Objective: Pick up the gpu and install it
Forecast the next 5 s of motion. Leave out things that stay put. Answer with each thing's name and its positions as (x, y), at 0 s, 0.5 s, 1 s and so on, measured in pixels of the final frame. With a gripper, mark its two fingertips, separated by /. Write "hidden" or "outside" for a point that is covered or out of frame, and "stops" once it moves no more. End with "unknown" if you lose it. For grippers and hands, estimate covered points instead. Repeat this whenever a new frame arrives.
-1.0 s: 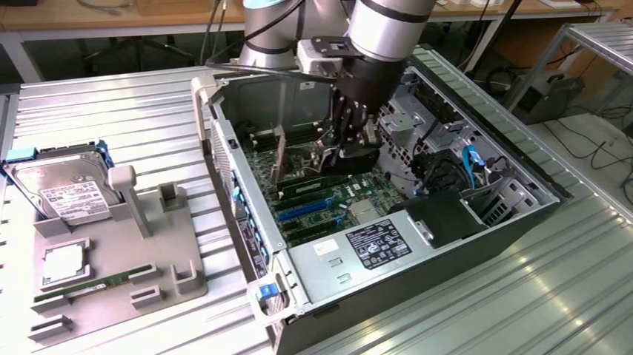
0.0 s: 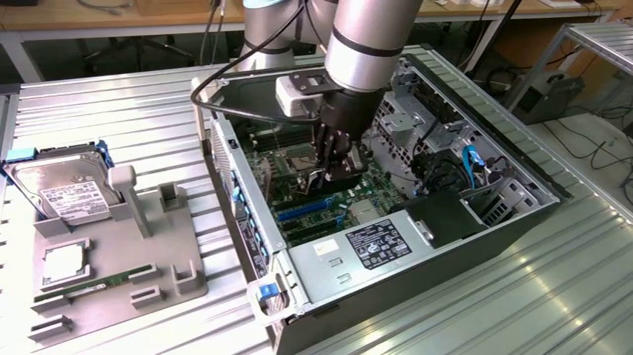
black graphics card: (316, 182) (313, 187) (311, 191) (310, 193) stops
gripper: (321, 177)/(326, 185) (319, 181)/(323, 189) (316, 186)/(320, 194) (315, 187)/(319, 195) (313, 189)/(317, 197) (311, 190)/(316, 198) (310, 192)/(314, 200) (308, 193)/(312, 201) (307, 195)/(311, 203) (307, 196)/(311, 204) (306, 189)/(313, 203)

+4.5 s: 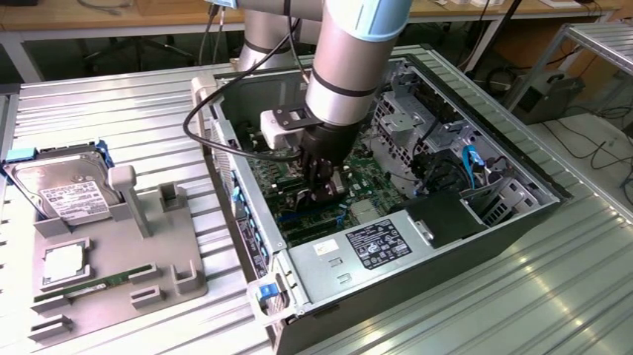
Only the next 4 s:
gripper: (307, 196)/(311, 204) (306, 189)/(313, 203) (306, 180)/(316, 198) (307, 180)/(312, 191) (304, 184)/(305, 186) (303, 188)/(303, 189) (303, 190)/(303, 190) (304, 184)/(304, 185) (305, 177)/(305, 178)

